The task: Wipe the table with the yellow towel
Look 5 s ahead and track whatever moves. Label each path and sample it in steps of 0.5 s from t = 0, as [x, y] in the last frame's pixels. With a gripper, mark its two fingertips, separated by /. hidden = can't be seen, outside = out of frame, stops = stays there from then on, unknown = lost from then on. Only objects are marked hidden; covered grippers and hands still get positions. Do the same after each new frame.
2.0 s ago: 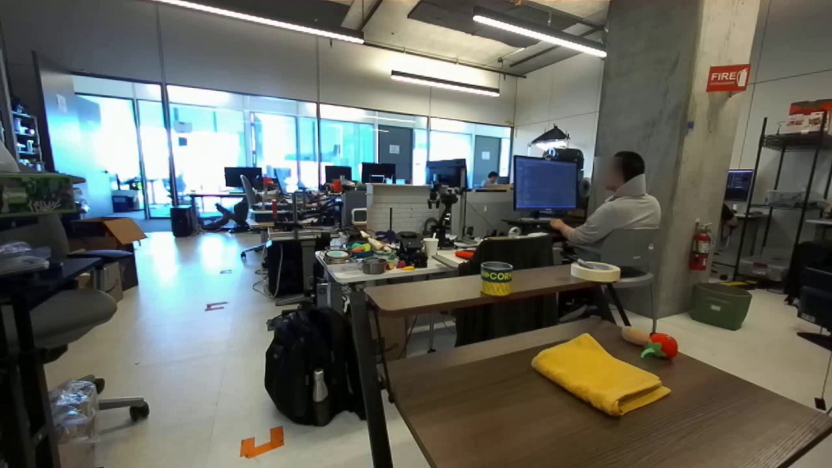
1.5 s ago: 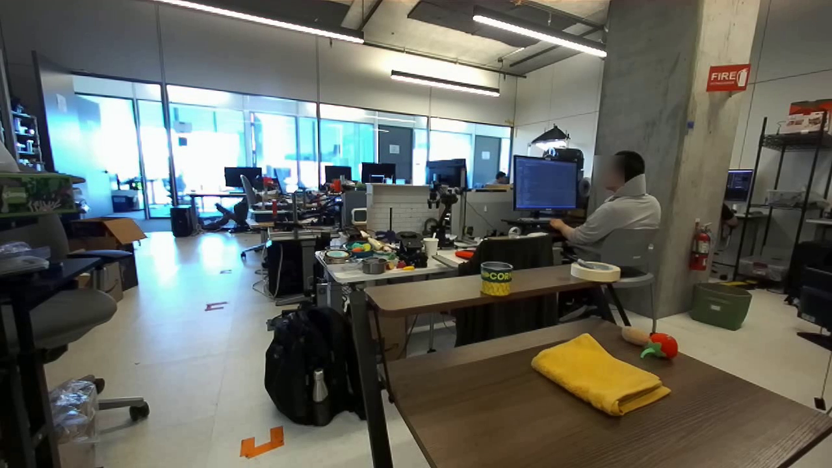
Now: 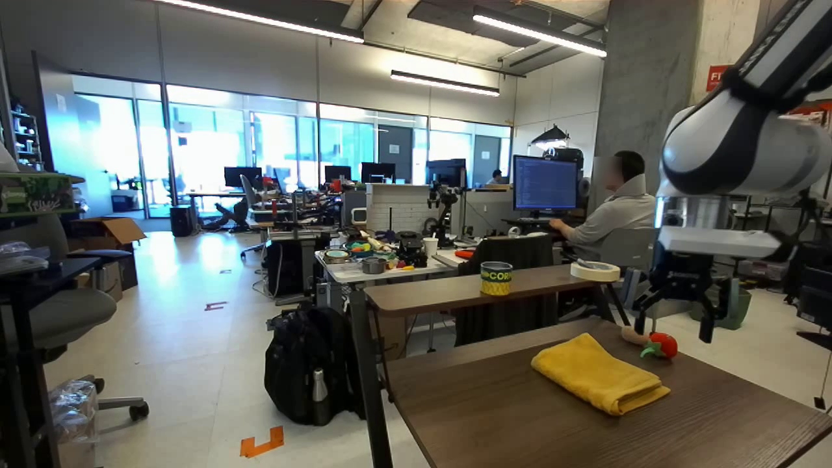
yellow towel: [599, 374] [599, 374] [599, 374] [599, 374] [599, 374] [599, 374] [599, 374] [600, 375] [613, 364] [599, 353] [534, 366]
beige oblong toy: [636, 335] [636, 335] [636, 335] [636, 335] [636, 335] [636, 335] [636, 335] [636, 335] [644, 335] [654, 335] hidden
gripper: [705, 340]/[644, 333] [706, 349]/[646, 344] [730, 351]/[684, 354] [747, 354]/[705, 361] [688, 339]/[656, 349] [633, 335]/[601, 342] [620, 335]/[587, 344] [602, 372]/[568, 382] [612, 354]/[577, 362] [623, 345]/[586, 349] [521, 361]/[483, 361]

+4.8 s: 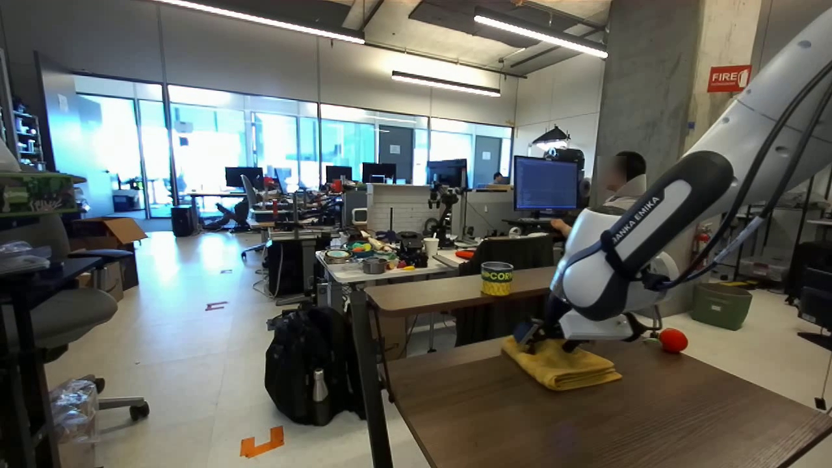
yellow towel: [560, 360] [520, 369] [496, 375] [493, 376] [493, 376] [495, 375] [529, 370] [573, 388] [585, 434] [616, 451] [616, 451]
gripper: [564, 357]/[528, 358] [509, 350]/[471, 347] [620, 346]/[582, 346] [591, 326]/[555, 328] [538, 321]/[503, 322] [523, 375]/[485, 381] [566, 370]/[529, 376] [602, 385]/[569, 395] outside [713, 464]/outside [641, 371]/[641, 401]

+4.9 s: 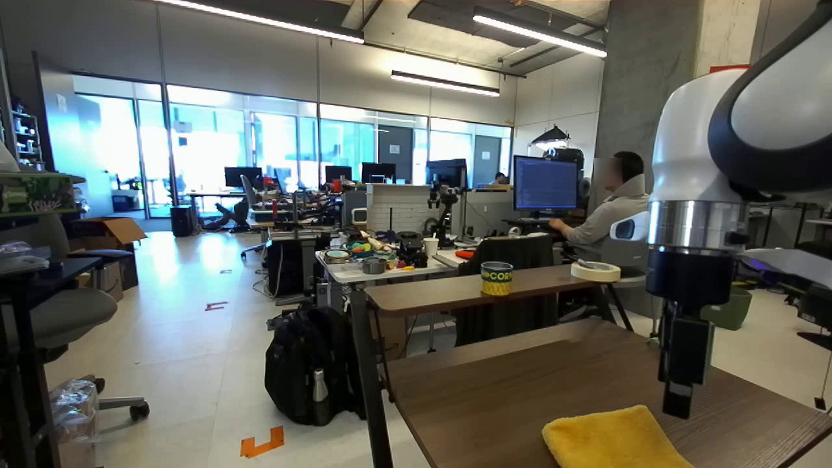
yellow towel: [616, 451] [616, 451] [616, 451] [616, 451] [610, 454] [593, 461] [636, 454] [725, 433] [675, 435] [620, 430] [659, 413]
gripper: [667, 383]/[674, 414] [624, 378]/[618, 407] [627, 377]/[619, 404] [631, 379]/[623, 407] [653, 449]/outside [627, 465]/outside [654, 465]/outside [782, 432]/[758, 463] [714, 432]/[690, 461] [622, 425]/[592, 455] [711, 407]/[674, 425]

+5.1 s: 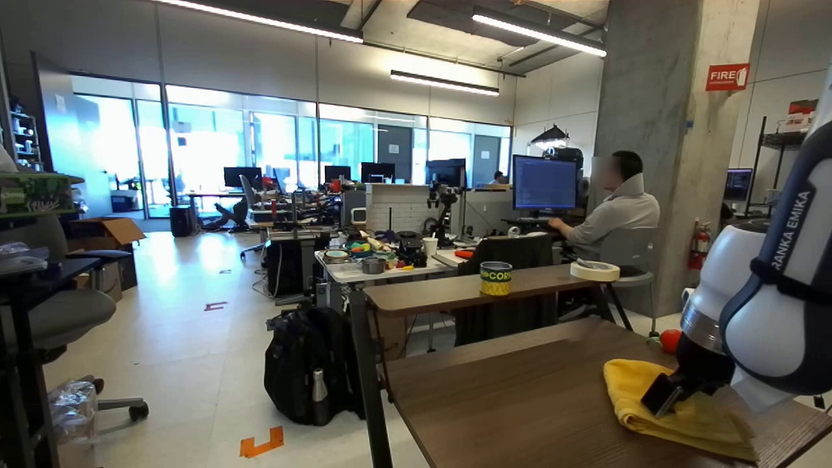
yellow towel: [675, 408] [605, 413] [591, 412] [590, 411] [589, 409] [590, 410] [609, 402] [652, 381] [615, 377] [538, 406] [528, 393]
gripper: [698, 406]/[662, 423] [636, 398]/[601, 414] [637, 394]/[602, 409] [621, 361]/[580, 363] [577, 336]/[538, 340] [576, 383]/[537, 396] [590, 387]/[550, 399] [646, 369]/[603, 376] [611, 369]/[568, 370] [530, 398]/[485, 402] [527, 378]/[485, 380]

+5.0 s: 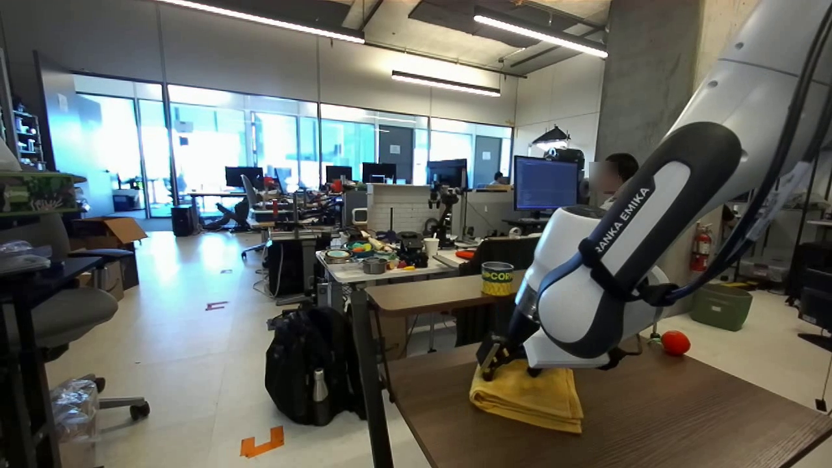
yellow towel: [528, 393] [561, 386] [594, 380] [608, 408] [658, 411] [702, 410] [686, 412] [671, 414] [662, 411] [646, 408] [607, 411]
gripper: [527, 378]/[485, 380] [615, 345]/[577, 349] [580, 373]/[546, 385] [582, 402]/[548, 422] [664, 394]/[626, 413] [679, 398]/[641, 418] [602, 446]/outside [601, 431]/[567, 458] [681, 383]/[643, 396] [616, 410]/[578, 422] [596, 335]/[560, 341]

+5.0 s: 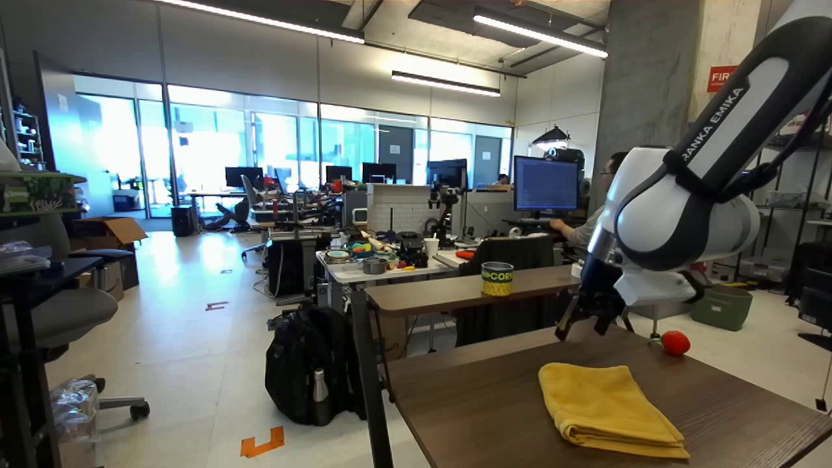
red plush tomato: [672, 342] [672, 342] [668, 343] [663, 343] [657, 344] [660, 338] [660, 338] [661, 338] [657, 338] [617, 331] [538, 328]
gripper: [596, 335]/[560, 341] [649, 283]/[611, 286] [685, 319]/[643, 322] [680, 353]/[643, 357] [672, 350]/[636, 353] [664, 326]/[622, 328] [672, 322]/[631, 321] [686, 328]/[642, 328] [682, 344]/[650, 343] [625, 339]/[611, 338] [516, 345]/[503, 344]

